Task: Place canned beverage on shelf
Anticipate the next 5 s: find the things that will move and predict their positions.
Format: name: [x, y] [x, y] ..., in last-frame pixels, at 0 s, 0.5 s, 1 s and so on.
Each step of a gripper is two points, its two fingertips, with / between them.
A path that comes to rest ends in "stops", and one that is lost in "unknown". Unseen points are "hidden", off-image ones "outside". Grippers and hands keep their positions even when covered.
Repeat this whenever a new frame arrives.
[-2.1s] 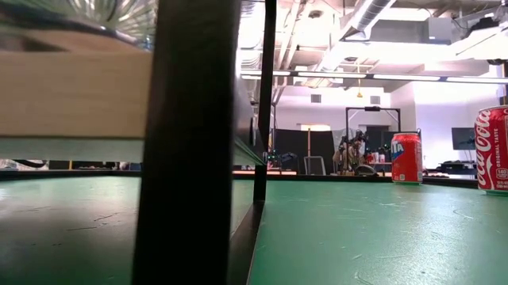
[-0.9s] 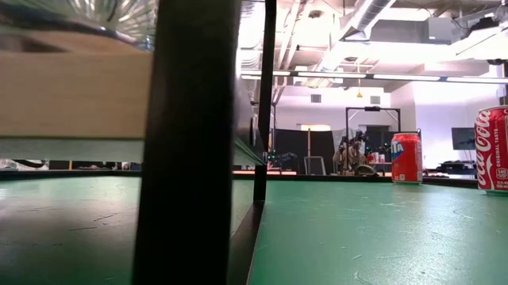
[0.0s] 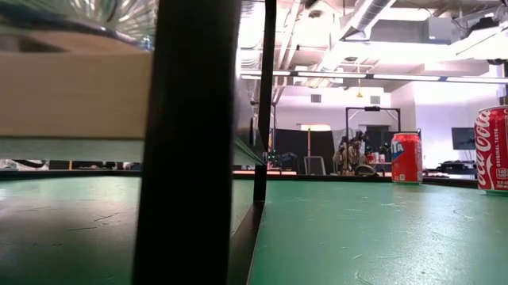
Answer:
orange Fanta can: [406, 158] [406, 158] [406, 158] [406, 158] [406, 158] [407, 158] [407, 158] [379, 142] [341, 116] hidden hidden
right gripper: outside outside outside [388, 118]/[414, 116] [387, 126]/[417, 123] [391, 138]/[421, 136] [391, 145]/[420, 144] [368, 125]/[394, 127] [300, 81]/[322, 87] [210, 48]/[232, 52] outside

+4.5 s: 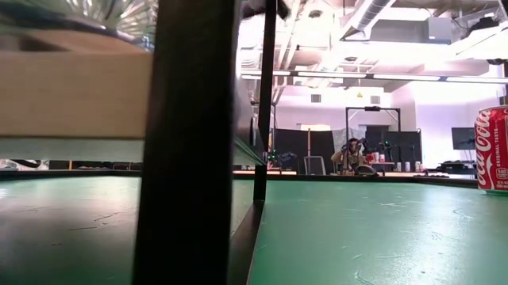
right gripper: [210, 48]/[232, 52] outside outside [86, 105]/[127, 106] outside outside outside [305, 3]/[306, 20] [312, 10]/[313, 26] [323, 21]/[325, 36] [322, 22]/[325, 37]

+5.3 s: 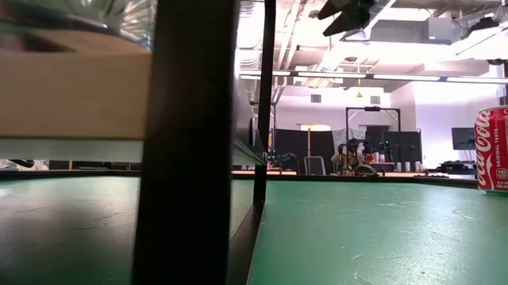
right gripper: [318, 19]/[323, 35] [311, 4]/[321, 27] [320, 16]/[321, 19] stops

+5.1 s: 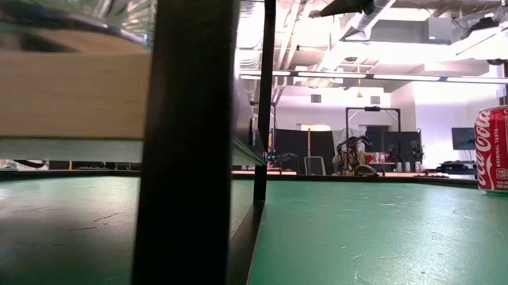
red Coca-Cola can: [497, 150] [497, 150] [497, 150] [497, 150] [497, 150] [497, 150] [495, 150] [489, 146] [412, 118] hidden hidden
right gripper: [319, 13]/[320, 16] [321, 13]/[322, 16] [333, 16]/[334, 19] [411, 17]/[436, 38] [433, 73]/[476, 76] [468, 100]/[499, 101] [478, 125]/[506, 124] [468, 127]/[506, 125] [397, 97]/[434, 96] [309, 89]/[342, 91] [237, 105]/[270, 108]

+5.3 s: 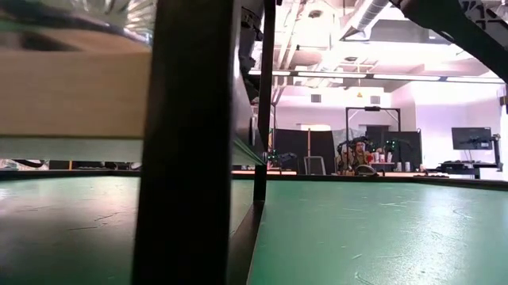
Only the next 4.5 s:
right gripper: [194, 115]/[226, 119] [190, 112]/[227, 116] [217, 86]/[251, 91] [295, 25]/[307, 32] [347, 2]/[355, 22] [373, 15]/[379, 38] [386, 14]/[386, 39] [384, 13]/[385, 40] [379, 19]/[383, 46] [377, 21]/[382, 48]

